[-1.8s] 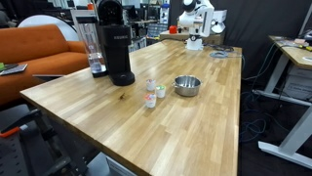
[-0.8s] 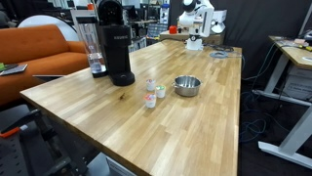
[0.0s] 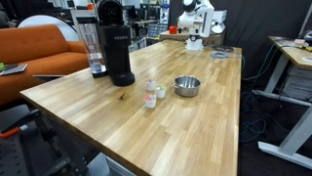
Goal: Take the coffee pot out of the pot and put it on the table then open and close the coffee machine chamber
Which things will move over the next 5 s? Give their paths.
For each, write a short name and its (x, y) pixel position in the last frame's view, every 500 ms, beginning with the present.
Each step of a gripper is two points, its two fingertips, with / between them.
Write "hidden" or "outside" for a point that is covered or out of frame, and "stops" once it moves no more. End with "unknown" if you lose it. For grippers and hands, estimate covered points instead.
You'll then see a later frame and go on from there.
gripper: outside outside outside outside outside outside outside outside outside (116, 4)/(116, 3) (113, 4)/(113, 4)

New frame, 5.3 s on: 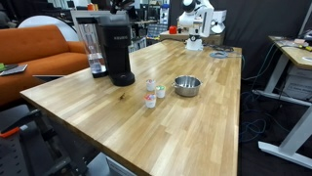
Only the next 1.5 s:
gripper: (113, 13)/(113, 13) (114, 17)/(114, 17) (120, 14)/(120, 14) (121, 14)/(121, 14)

